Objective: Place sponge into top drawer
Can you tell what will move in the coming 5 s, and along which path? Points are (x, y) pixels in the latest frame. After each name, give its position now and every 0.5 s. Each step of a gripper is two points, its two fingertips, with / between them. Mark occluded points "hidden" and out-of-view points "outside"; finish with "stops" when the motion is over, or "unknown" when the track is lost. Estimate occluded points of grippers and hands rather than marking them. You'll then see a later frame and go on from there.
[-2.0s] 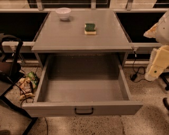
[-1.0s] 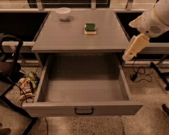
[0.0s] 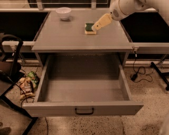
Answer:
robot gripper with yellow fingers: (93, 28)/(109, 8) (91, 28)/(107, 9) (86, 28)/(101, 11) (80, 29)/(94, 13) (73, 30)/(87, 15) (75, 33)/(89, 19) (77, 34)/(90, 20) (78, 34)/(90, 20) (78, 34)/(90, 21) (78, 34)/(90, 21) (80, 32)/(88, 22)

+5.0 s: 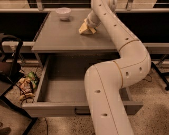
green and yellow sponge: (90, 26) (91, 21) (100, 7) (104, 5) (108, 2) (116, 2) (114, 9) (112, 16) (106, 36) (98, 52) (90, 68)
robot gripper with yellow fingers: (80, 32)/(88, 22) (86, 27)/(90, 20) (96, 13)/(100, 6) (100, 10)/(104, 3) (103, 7)/(107, 1) (109, 6)/(114, 2) (109, 15)/(113, 7) (107, 22)/(111, 14) (101, 43)/(104, 34) (93, 58)/(96, 51) (86, 74)/(88, 67)

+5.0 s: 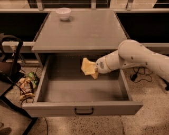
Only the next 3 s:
green and yellow sponge: (90, 68) (90, 73) (93, 76) (93, 76) (92, 76) (98, 82) (100, 84)
robot gripper with yellow fingers: (86, 74)/(88, 67) (86, 78)/(88, 72) (89, 81)/(91, 75) (88, 82)/(91, 74) (84, 82)/(91, 71) (81, 83)/(93, 67) (81, 81)/(95, 64)

